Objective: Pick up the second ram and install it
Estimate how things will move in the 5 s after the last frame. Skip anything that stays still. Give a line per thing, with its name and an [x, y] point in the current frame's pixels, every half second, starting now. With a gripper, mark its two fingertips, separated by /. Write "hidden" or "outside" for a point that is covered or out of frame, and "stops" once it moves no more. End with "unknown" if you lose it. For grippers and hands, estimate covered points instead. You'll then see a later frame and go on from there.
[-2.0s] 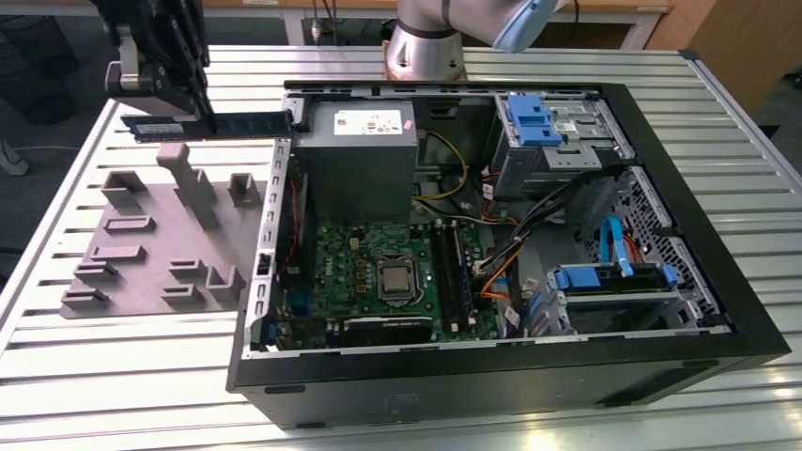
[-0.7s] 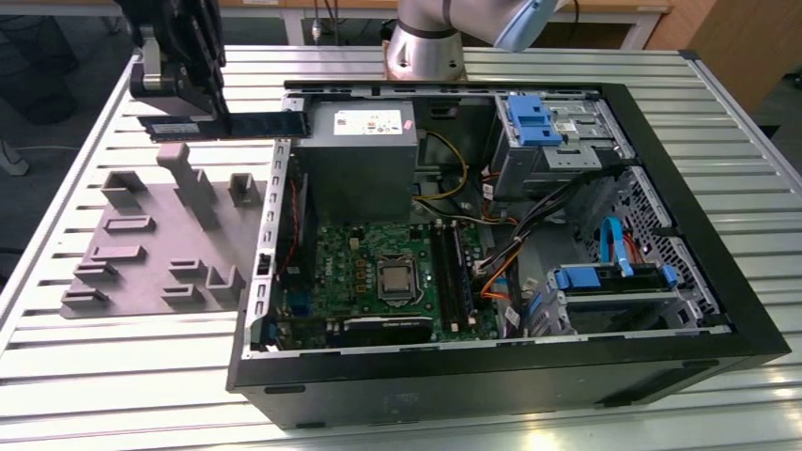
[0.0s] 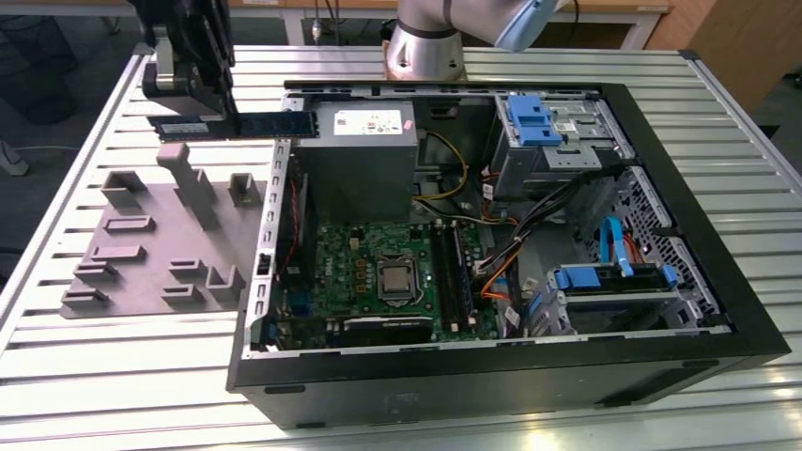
blue RAM stick: [234, 127] [244, 126] [254, 125] [265, 125] [276, 125] [286, 125] [296, 125] [306, 125] [317, 125] [329, 125] [341, 125]
gripper: [232, 142]/[231, 146] [241, 142]/[240, 146] [250, 142]/[250, 146] [261, 142]/[260, 146] [272, 142]/[272, 146] [283, 142]/[282, 146] [292, 142]/[292, 146] [301, 142]/[301, 145] [310, 142]/[310, 145] [322, 142]/[322, 145] [334, 142]/[334, 145]

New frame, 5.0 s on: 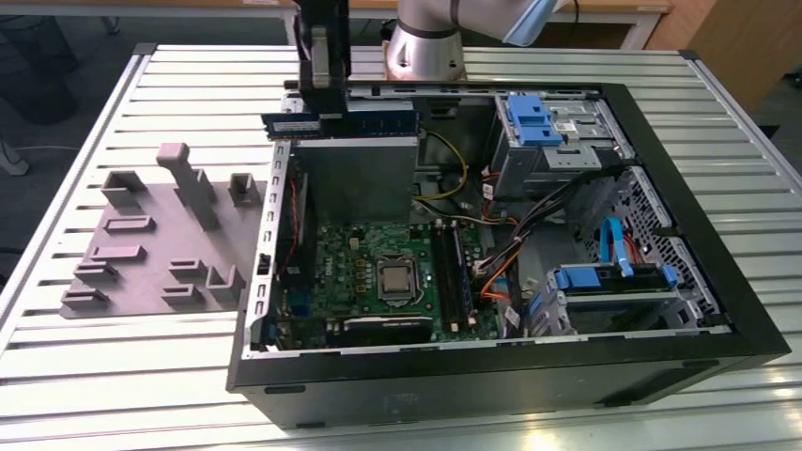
blue RAM stick: [341, 125] [355, 125] [370, 124] [388, 124] [406, 124] [421, 124] [435, 124] [449, 124] [457, 124] stops
gripper: [334, 142]/[334, 145] [347, 142]/[347, 145] [361, 142]/[361, 145] [376, 142]/[376, 145] [396, 141]/[397, 145] [416, 141]/[417, 145] [436, 141]/[436, 144] [442, 141]/[443, 144] stops

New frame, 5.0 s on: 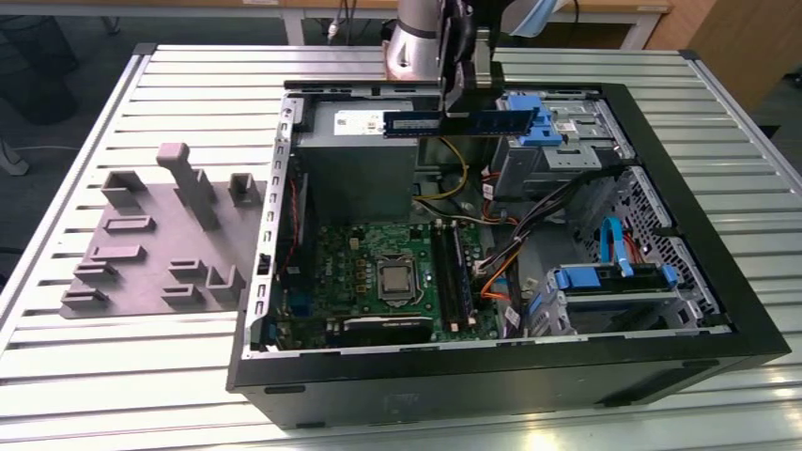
blue RAM stick: [459, 124] [460, 125] [461, 126] [461, 128] [461, 130] [462, 132] [462, 134] [462, 137] [461, 139] stops

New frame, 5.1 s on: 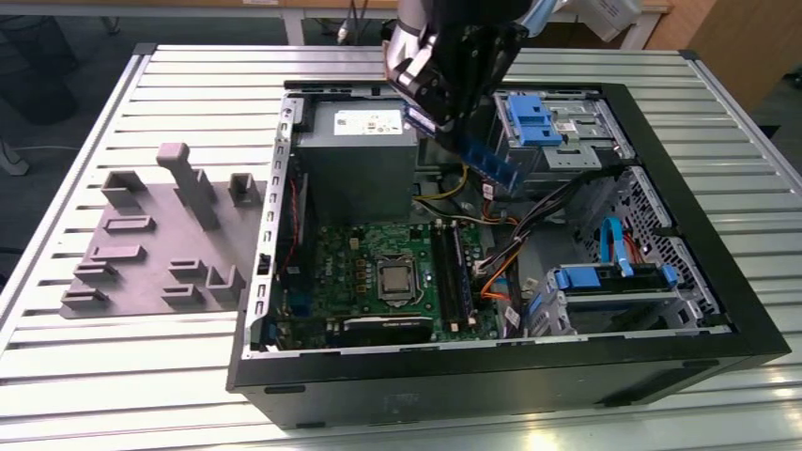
blue RAM stick: [460, 145] [459, 148] [458, 151] [457, 153] [456, 154] [455, 156] [454, 158] stops

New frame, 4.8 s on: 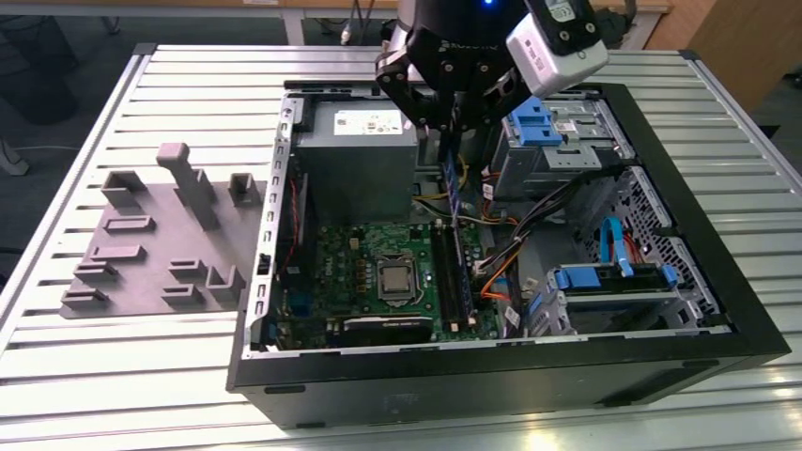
blue RAM stick: [451, 162] [450, 164] [449, 167] [447, 170] [446, 172] [448, 174] [449, 176] [449, 179] [449, 187] [450, 196] [449, 204]
gripper: [447, 168]/[442, 168] [446, 170]/[442, 170] [446, 173]/[441, 173] [445, 177]/[441, 177] [445, 177]/[440, 177] [445, 179]/[440, 179] [444, 180]/[440, 180] [444, 180]/[440, 180] [444, 185]/[440, 185] [445, 191]/[441, 191] [444, 198]/[440, 198]

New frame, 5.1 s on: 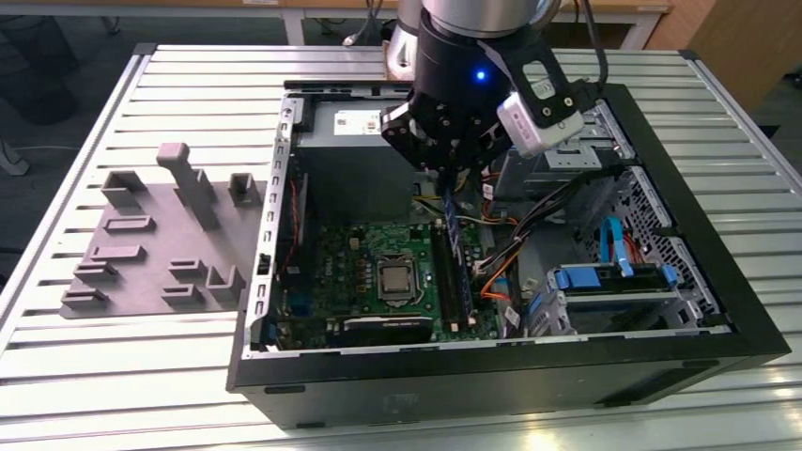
blue RAM stick: [449, 205] [448, 212] [447, 218] [446, 224] [445, 228] [445, 229] [445, 235] [445, 240] [446, 243] [447, 247] [447, 251]
gripper: [444, 199]/[440, 199] [443, 204]/[439, 204] [442, 209]/[438, 210] [441, 214]/[437, 215] [440, 218]/[436, 218] [440, 219]/[436, 219] [440, 223]/[436, 223] [439, 228]/[435, 228] [440, 232]/[436, 232] [441, 237]/[438, 237] [442, 241]/[438, 241]

